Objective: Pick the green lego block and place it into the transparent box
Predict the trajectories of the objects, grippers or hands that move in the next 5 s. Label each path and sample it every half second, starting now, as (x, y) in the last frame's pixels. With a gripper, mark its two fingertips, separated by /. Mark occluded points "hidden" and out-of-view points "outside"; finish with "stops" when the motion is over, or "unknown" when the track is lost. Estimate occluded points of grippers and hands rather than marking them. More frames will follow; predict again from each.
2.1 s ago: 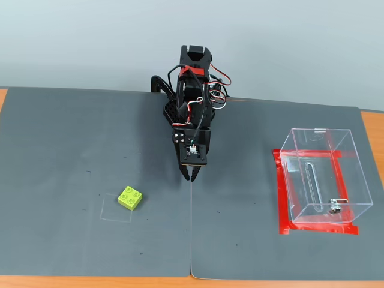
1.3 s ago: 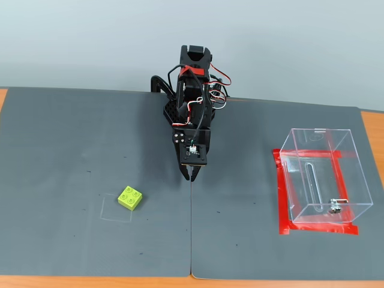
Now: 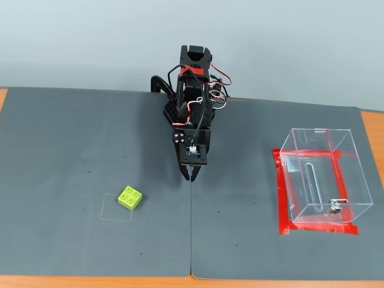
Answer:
gripper: (188, 180)/(188, 180) (188, 180)/(188, 180) (188, 180)/(188, 180) (196, 176)/(196, 176) (179, 172)/(179, 172) (132, 153)/(132, 153) (131, 167)/(112, 159) (129, 184)/(103, 174) (132, 194)/(105, 185) (132, 201)/(105, 194) (136, 203)/(110, 197)

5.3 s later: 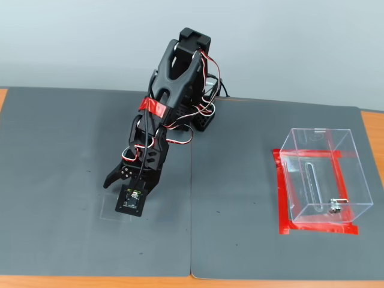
green lego block: (130, 198) (131, 199) (134, 202) (174, 201) (259, 175) (316, 154) (346, 147) (345, 150) (326, 195) stops
gripper: (137, 202)/(112, 197) (137, 203)/(124, 200) (137, 203)/(127, 200) (169, 208)/(157, 207) (269, 181)/(260, 185) (326, 138)/(324, 144) (344, 147)/(344, 154) (343, 150)/(343, 157) (343, 150)/(343, 160) (339, 157)/(338, 165) (288, 170)/(288, 170)

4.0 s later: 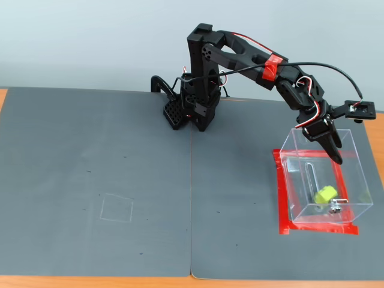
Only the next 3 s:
gripper: (343, 150)/(343, 160) (339, 157)/(338, 165) (288, 170)/(288, 170) (219, 179)/(219, 179) (202, 184)/(202, 184) (190, 182)/(190, 182) (190, 181)/(190, 181)

